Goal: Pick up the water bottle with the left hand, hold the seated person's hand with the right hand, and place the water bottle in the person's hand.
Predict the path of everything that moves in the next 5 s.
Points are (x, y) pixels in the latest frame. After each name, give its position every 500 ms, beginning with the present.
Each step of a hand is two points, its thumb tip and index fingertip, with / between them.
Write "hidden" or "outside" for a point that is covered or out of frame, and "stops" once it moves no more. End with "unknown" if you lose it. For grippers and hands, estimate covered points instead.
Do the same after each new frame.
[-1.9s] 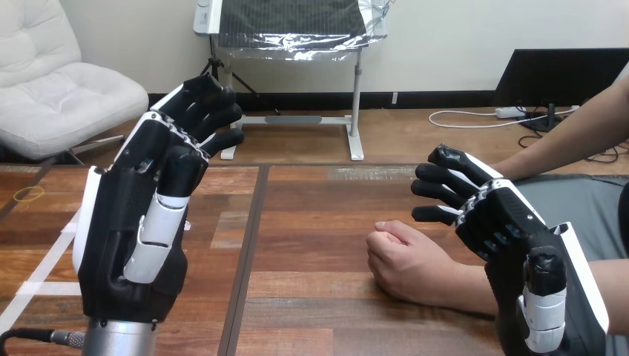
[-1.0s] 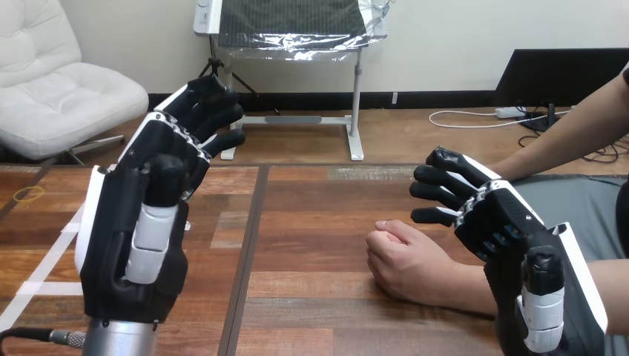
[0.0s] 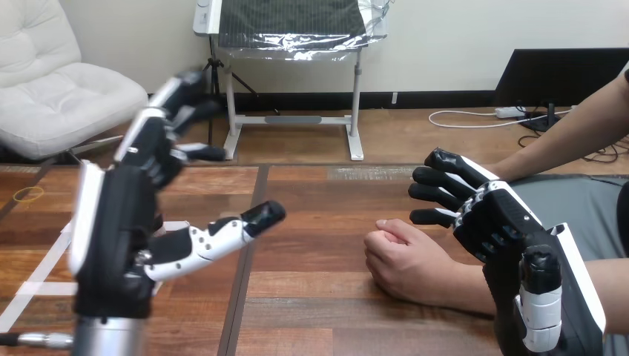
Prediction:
left robot hand: (280, 208)/(200, 75) (241, 190)/(143, 57) (201, 172)/(87, 39) (162, 154)/(30, 21) (154, 148)/(24, 33) (151, 149)/(21, 47) (160, 168)/(36, 75) (165, 189)/(51, 108) (164, 191)/(55, 121) (147, 167)/(46, 104) (112, 141)/(66, 106)

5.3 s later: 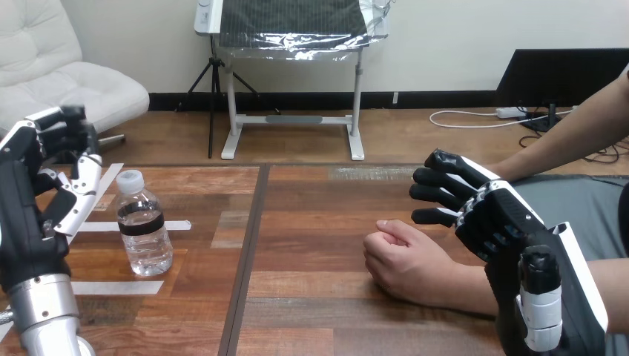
left robot hand: (88, 126)/(82, 111) (83, 127)/(79, 126) (78, 129)/(77, 141) (80, 129)/(78, 147) (84, 129)/(80, 153) (71, 126)/(99, 145) (46, 126)/(101, 119) (31, 126)/(72, 108) (25, 127)/(43, 108) (25, 129)/(41, 109) (53, 132)/(33, 110)

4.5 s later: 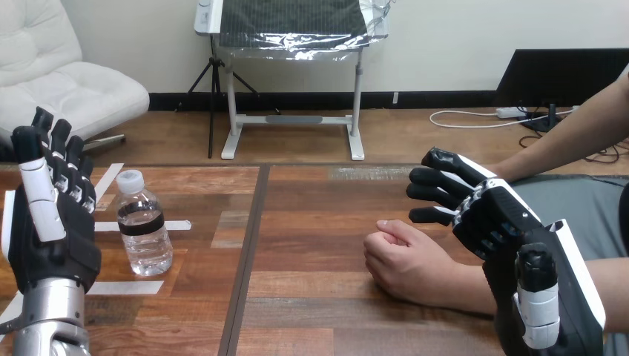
left robot hand: (25, 129)/(41, 109) (53, 132)/(33, 110) (82, 134)/(24, 112) (112, 146)/(22, 109) (142, 160)/(22, 104) (156, 171)/(27, 109) (159, 182)/(37, 121) (164, 193)/(50, 134) (174, 203)/(67, 146) (183, 203)/(82, 148) (189, 199)/(92, 149)

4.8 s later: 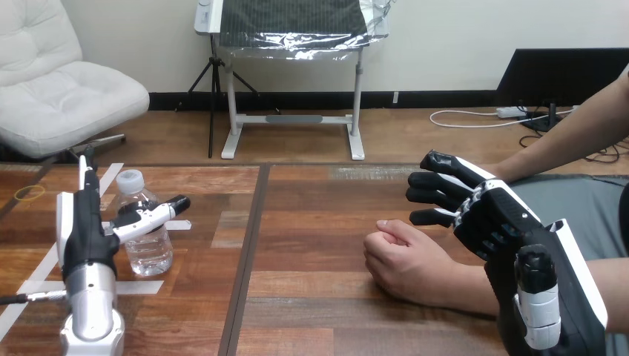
left robot hand: (187, 201)/(89, 148) (191, 197)/(97, 151) (196, 193)/(104, 155) (196, 191)/(105, 159) (195, 189)/(105, 162) (194, 186)/(105, 166) (194, 188)/(106, 169) (195, 196)/(115, 179) (189, 202)/(119, 191) (185, 203)/(122, 198) (182, 203)/(128, 202)

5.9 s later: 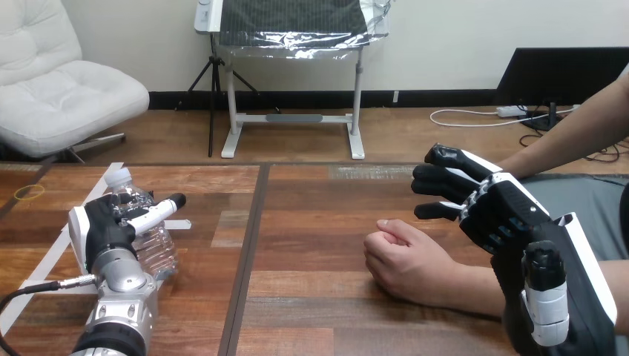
clear water bottle with white cap: (142, 225) (140, 217) (139, 209) (140, 216) (142, 234) (143, 244) (144, 238) (146, 214) (146, 182) (146, 140) (146, 97)
left robot hand: (183, 198)/(132, 196) (183, 188)/(128, 183) (183, 181)/(126, 172) (184, 186)/(127, 178) (187, 203)/(130, 195) (188, 214)/(133, 203) (192, 209)/(135, 197) (196, 187)/(137, 171) (200, 155)/(141, 133) (205, 116)/(146, 87) (213, 70)/(148, 38)
right robot hand: (543, 246)/(428, 152) (534, 240)/(428, 147) (506, 236)/(426, 148) (472, 246)/(429, 163) (453, 263)/(437, 179) (453, 276)/(449, 191) (458, 289)/(459, 200) (469, 297)/(469, 209) (472, 306)/(469, 222) (471, 318)/(458, 232) (466, 322)/(448, 239)

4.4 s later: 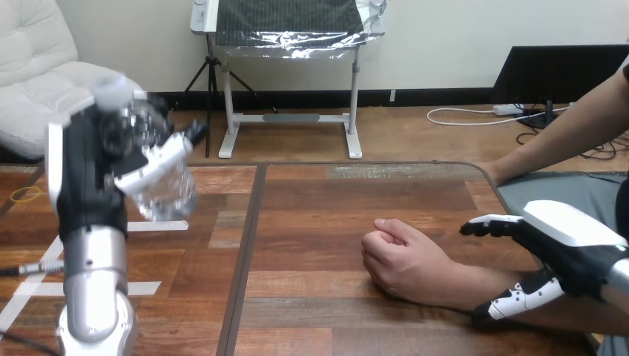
clear water bottle with white cap: (146, 150) (145, 99) (148, 90) (148, 88) (148, 88) (146, 88) (144, 88) (144, 88) (141, 88) stops
left robot hand: (203, 127)/(145, 98) (212, 72)/(147, 40) (216, 64)/(152, 28) (217, 63)/(153, 26) (217, 63)/(152, 26) (214, 63)/(150, 26) (213, 62)/(148, 26) (213, 62)/(148, 25) (209, 60)/(144, 25) stops
right robot hand: (473, 318)/(461, 231) (466, 319)/(448, 236) (467, 334)/(447, 250) (468, 338)/(449, 254) (470, 338)/(453, 257) (472, 335)/(458, 260) (474, 329)/(463, 263) (469, 321)/(467, 262) (466, 319)/(471, 260) (461, 316)/(472, 257) (458, 315)/(471, 255)

